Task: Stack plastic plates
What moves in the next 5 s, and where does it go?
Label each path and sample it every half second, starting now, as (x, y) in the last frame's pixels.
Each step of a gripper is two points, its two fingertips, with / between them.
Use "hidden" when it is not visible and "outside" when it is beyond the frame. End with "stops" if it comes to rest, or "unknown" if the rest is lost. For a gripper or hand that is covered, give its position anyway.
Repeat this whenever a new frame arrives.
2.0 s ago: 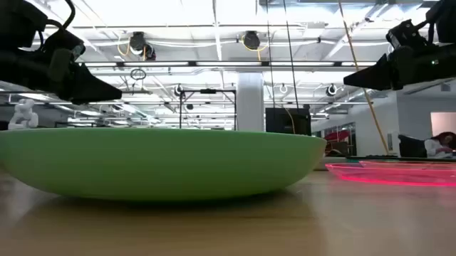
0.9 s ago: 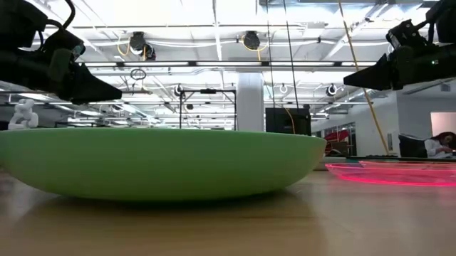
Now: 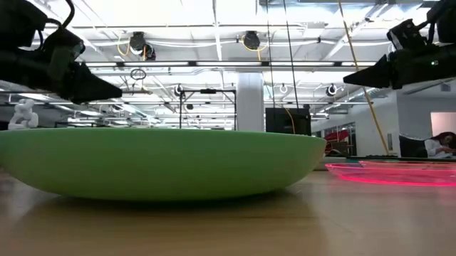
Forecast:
robot's left gripper: (123, 93)/(123, 90) (126, 64)/(126, 55) (126, 64)/(126, 55) (133, 53)/(132, 42) (123, 87)/(121, 80) (132, 89)/(129, 81) (129, 108)/(126, 98) (131, 127)/(128, 118) (127, 132)/(129, 123) (127, 147)/(127, 142) (124, 151)/(125, 147)
robot's right gripper: (344, 86)/(343, 86) (342, 59)/(342, 74) (341, 68)/(343, 81) (345, 33)/(342, 47) (335, 44)/(332, 57) (319, 13)/(314, 25) (304, 7)/(298, 20) (298, 2)/(295, 12) (297, 6)/(295, 13) stops

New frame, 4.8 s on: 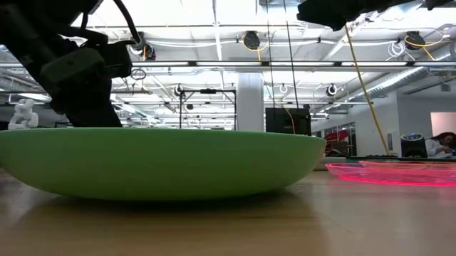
light green plate: (159, 163) (156, 163) (142, 160) (134, 160) (143, 163) (156, 157) (170, 133) (178, 116) (170, 112) (162, 120) (164, 129)
robot's left gripper: (126, 148)/(127, 143) (125, 164)/(127, 162) (126, 166)/(128, 164) (128, 164)/(128, 164) (134, 157)/(134, 157) (141, 141)/(141, 141) (149, 122)/(149, 122) (149, 114)/(149, 114) (146, 93)/(146, 93) (136, 106)/(136, 106) (141, 114)/(141, 114)

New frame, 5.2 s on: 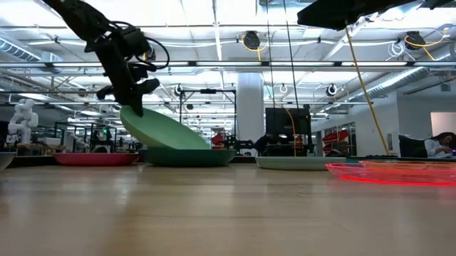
light green plate: (165, 132) (165, 132) (165, 132) (165, 132) (165, 132) (167, 132) (168, 132) (178, 141) (187, 151) stops
robot's left gripper: (141, 115)/(142, 115) (142, 116)/(143, 116) (142, 116)/(143, 116) (141, 116)/(143, 116) (142, 116)/(143, 116) (144, 115)/(145, 115) (144, 116)/(146, 115) (143, 116)/(147, 115) (148, 116)/(156, 113) (183, 95)/(185, 92) (181, 89)/(180, 86)
robot's right gripper: (297, 16)/(297, 21) (297, 18)/(297, 24) (299, 24)/(299, 30) (299, 27)/(300, 33) (299, 27)/(299, 33) (299, 28)/(299, 34) (299, 28)/(299, 34) (299, 28)/(299, 34) (300, 32)/(300, 37) (295, 55)/(299, 60) (273, 66)/(280, 74)

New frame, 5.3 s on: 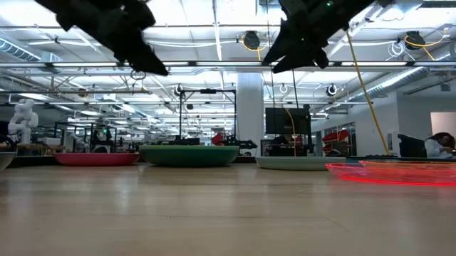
dark gray plate: (4, 161) (4, 161) (4, 161) (4, 161) (4, 161) (4, 161) (4, 161) (6, 162) (18, 152) (44, 125) (93, 96)
robot's left gripper: (168, 73)/(164, 68) (142, 67)/(138, 61) (125, 69)/(118, 57) (56, 107)/(38, 96) outside outside (3, 165)/outside outside outside (62, 120)/(62, 120) (138, 80)/(138, 79)
robot's right gripper: (264, 63)/(272, 71) (265, 73)/(274, 79) (258, 64)/(266, 74) (252, 54)/(257, 64) (277, 65)/(279, 72) (285, 57)/(286, 64) (286, 55)/(287, 61) (286, 55)/(287, 61) (286, 55)/(286, 60) (280, 56)/(281, 56) (285, 37)/(285, 37)

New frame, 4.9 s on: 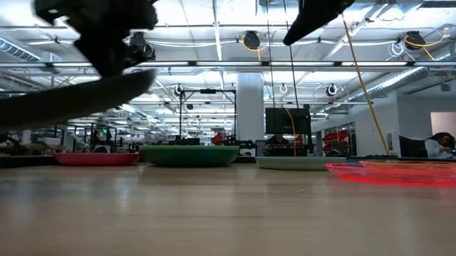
dark gray plate: (64, 104) (181, 80) (185, 110) (180, 132) (181, 132) (183, 132) (186, 132) (186, 134) (187, 138) (187, 141) (187, 144)
robot's left gripper: (118, 90)/(118, 90) (177, 73)/(177, 73) (168, 103)/(168, 103) (159, 126)/(159, 126) (162, 125)/(162, 125) (163, 125)/(164, 125) (165, 125)/(165, 125) (165, 124)/(165, 124) (167, 131)/(168, 131) stops
robot's right gripper: (286, 45)/(285, 45) (293, 47)/(294, 45) (308, 46)/(310, 44) (319, 45)/(321, 44) (318, 42)/(320, 41) (318, 42)/(320, 42) (318, 42)/(320, 42) (318, 42)/(320, 42) (318, 42)/(320, 42) (315, 41)/(319, 40) (310, 35)/(313, 35)

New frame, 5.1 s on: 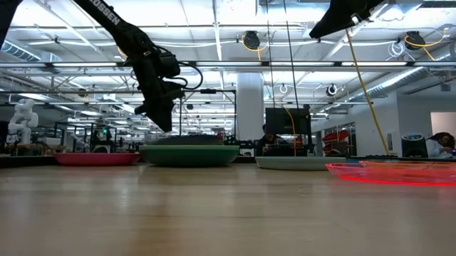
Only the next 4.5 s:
robot's left gripper: (168, 131)/(171, 130) (175, 119)/(179, 117) (196, 62)/(198, 58) (176, 53)/(175, 48) (139, 85)/(138, 84) (107, 129)/(106, 131) (100, 140)/(102, 140) (100, 145)/(99, 145) stops
robot's right gripper: (310, 35)/(313, 35) (306, 29)/(310, 31) (297, 33)/(302, 34) stops

